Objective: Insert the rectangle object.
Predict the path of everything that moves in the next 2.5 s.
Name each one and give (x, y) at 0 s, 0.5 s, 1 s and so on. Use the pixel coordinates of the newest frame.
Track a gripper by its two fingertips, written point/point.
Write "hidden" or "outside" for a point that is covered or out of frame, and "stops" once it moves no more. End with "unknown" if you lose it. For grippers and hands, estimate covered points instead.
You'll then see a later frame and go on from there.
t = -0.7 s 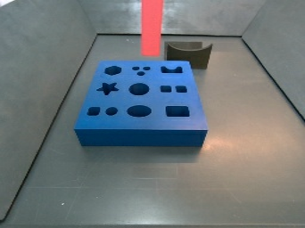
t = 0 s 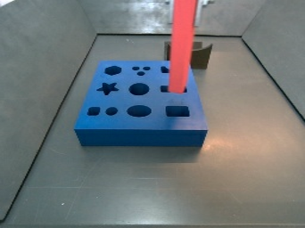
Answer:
red rectangular peg: (182, 45) (180, 51) (179, 57) (178, 63) (181, 67) (185, 77)
robot gripper: (171, 24)/(197, 26) (173, 32)/(192, 36) (176, 39)/(187, 46) (179, 47)/(183, 55) (183, 51)/(183, 60) (186, 63)/(188, 73)

